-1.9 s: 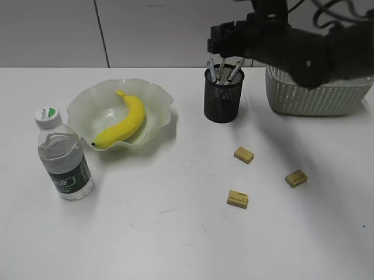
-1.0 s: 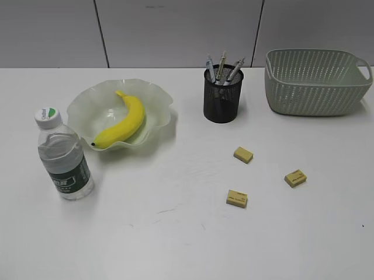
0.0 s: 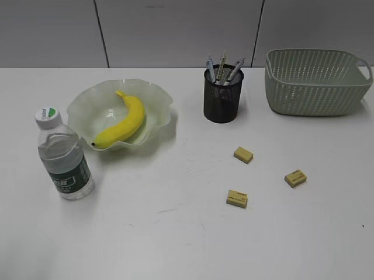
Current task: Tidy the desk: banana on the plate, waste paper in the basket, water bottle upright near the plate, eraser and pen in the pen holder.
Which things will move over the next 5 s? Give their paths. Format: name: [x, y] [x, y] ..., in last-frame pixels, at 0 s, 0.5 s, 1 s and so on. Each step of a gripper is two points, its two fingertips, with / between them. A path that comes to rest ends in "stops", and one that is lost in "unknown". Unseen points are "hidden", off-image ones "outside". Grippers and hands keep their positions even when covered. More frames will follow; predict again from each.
yellow eraser with printed text: [237, 199] [237, 199] [237, 199] [237, 199] hidden hidden hidden [221, 76] [228, 107] stops
robot's left gripper: outside [33, 43]/[54, 47] [212, 139]/[237, 158] [218, 181]/[243, 197] [232, 197]/[247, 208] [226, 90]/[241, 98] [227, 40]/[241, 45] [213, 43]/[236, 49] [173, 15]/[193, 21] outside outside

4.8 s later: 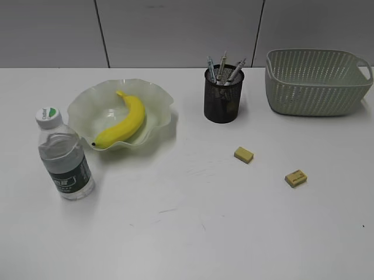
robot's left gripper: outside outside outside outside outside outside outside outside outside [173, 90]/[185, 97] [230, 122]/[247, 133]
robot's right gripper: outside outside [316, 160]/[342, 156] [289, 185]/[310, 177] [282, 134]/[296, 129] [236, 38]/[250, 35] [228, 56]/[253, 50] [369, 146]/outside outside stops

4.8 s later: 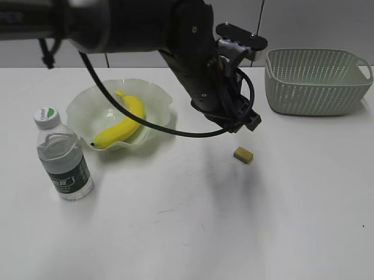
robot's left gripper: [222, 118]/[236, 127] [240, 135]/[258, 146] [235, 145]/[253, 155] [244, 146]/[250, 149] [235, 40]/[240, 41] [215, 49]/[232, 53] [190, 25]/[209, 29] [18, 67]/[39, 77] outside stops

